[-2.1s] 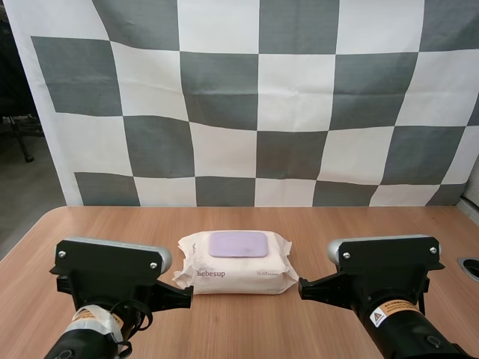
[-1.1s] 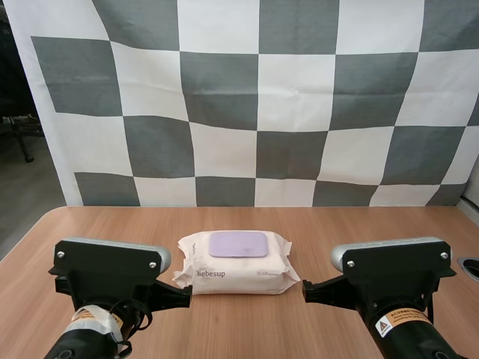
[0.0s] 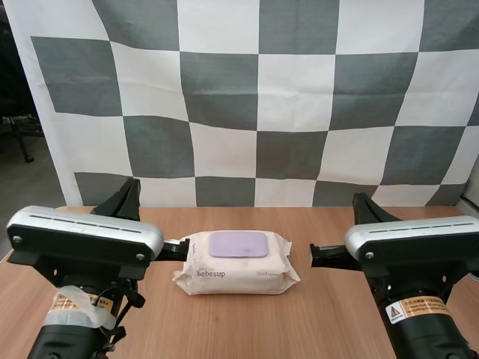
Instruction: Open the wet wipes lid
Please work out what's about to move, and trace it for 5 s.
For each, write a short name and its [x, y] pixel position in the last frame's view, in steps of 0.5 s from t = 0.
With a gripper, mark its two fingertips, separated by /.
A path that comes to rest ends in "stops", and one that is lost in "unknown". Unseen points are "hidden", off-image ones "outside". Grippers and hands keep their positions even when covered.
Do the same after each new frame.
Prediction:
robot's left gripper: [133, 180]/[133, 180] [58, 3]/[58, 3] outside [115, 153]/[115, 153] [139, 221]/[139, 221] [172, 248]/[172, 248] [162, 251]/[171, 261] [167, 248]/[190, 270] [175, 255]/[197, 274] [182, 254]/[203, 272] [189, 262]/[200, 272]
robot's right gripper: [362, 197]/[362, 197] [450, 48]/[450, 48] outside [365, 111]/[365, 111] [336, 185]/[336, 185] [332, 184]/[332, 184] stops

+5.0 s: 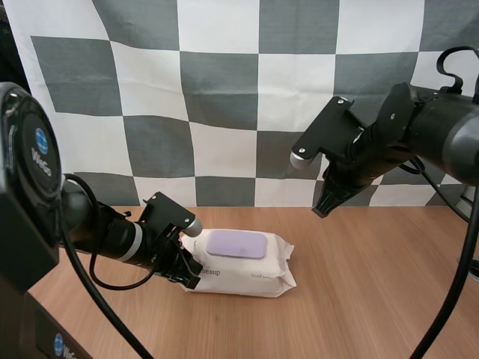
wet wipes pack with purple lid: [235, 263] [249, 265] [255, 268] stops
robot's left gripper: [189, 262]/[200, 272] [216, 275]/[216, 275] [223, 277]/[223, 277] [222, 279]/[222, 279] [222, 279]/[222, 279] [222, 281]/[222, 281] [220, 284]/[220, 284] stops
robot's right gripper: [331, 186]/[333, 183] [328, 201]/[330, 198] [292, 256]/[292, 248] [273, 264]/[275, 242] [266, 261]/[271, 241] [268, 268]/[273, 243] [265, 274]/[267, 249] [265, 269]/[264, 244] [265, 269]/[265, 248] [263, 263]/[263, 247] [263, 258]/[263, 250]

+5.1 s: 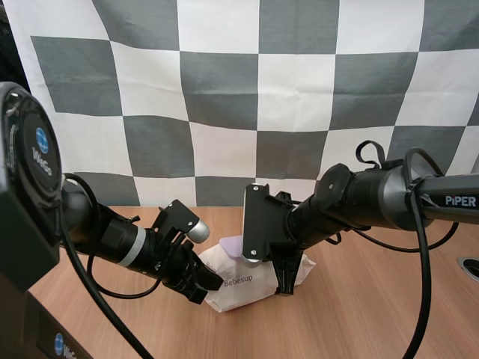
wet wipes pack with purple lid: [253, 270] [252, 266] [250, 263] [249, 259] [245, 269] stops
robot's right gripper: [263, 258]/[263, 250] [263, 251]/[264, 247] [262, 237]/[263, 233] [262, 229]/[263, 224] [264, 220]/[264, 220] [242, 202]/[242, 202] [251, 193]/[251, 193] [272, 180]/[272, 180] [288, 281]/[288, 281] [275, 262]/[275, 262] [266, 242]/[266, 242]

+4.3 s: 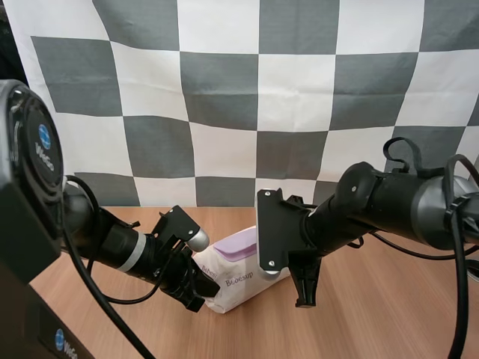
robot's right gripper: [275, 263]/[275, 263] [271, 247]/[271, 247] [266, 244]/[266, 244] [263, 249]/[263, 249] [261, 243]/[261, 243] [269, 255]/[269, 255] [260, 249]/[260, 249] [261, 252]/[261, 252] [255, 242]/[255, 242] [254, 230]/[254, 230] [248, 212]/[248, 212]

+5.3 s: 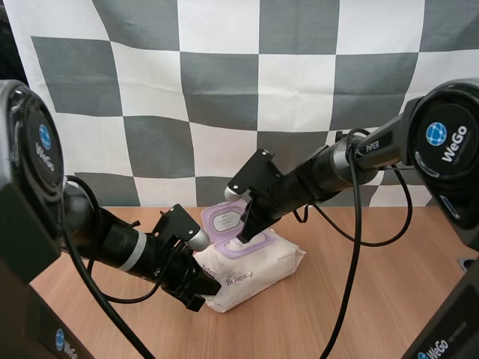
robot's left gripper: [217, 289]/[217, 289] [217, 289]/[217, 289] [216, 289]/[216, 289] [185, 236]/[201, 256] [148, 113]/[181, 136] [103, 82]/[165, 110] [54, 147]/[122, 152] [92, 210]/[130, 205] [141, 252]/[141, 252] [143, 258]/[143, 258] [137, 256]/[137, 257]
robot's right gripper: [247, 220]/[247, 220] [244, 219]/[244, 219] [238, 215]/[238, 215] [244, 191]/[259, 164] [278, 132]/[301, 100] [334, 134]/[379, 103] [361, 173]/[425, 152] [364, 216]/[373, 214] [354, 234]/[362, 232] [346, 264]/[353, 262] [346, 265]/[353, 263]

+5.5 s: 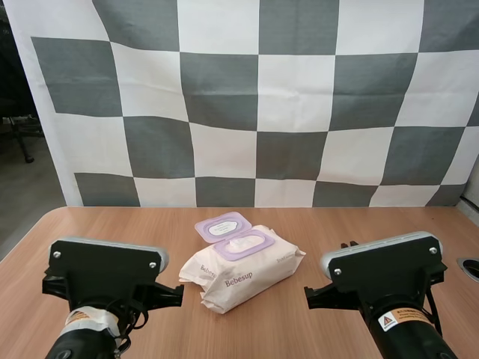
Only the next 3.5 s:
robot's right gripper: [348, 251]/[356, 249] [348, 251]/[355, 250] [344, 258]/[351, 257] [346, 257]/[346, 257] [346, 258]/[346, 258] [352, 254]/[352, 254] [361, 258]/[361, 258] [361, 256]/[361, 256]

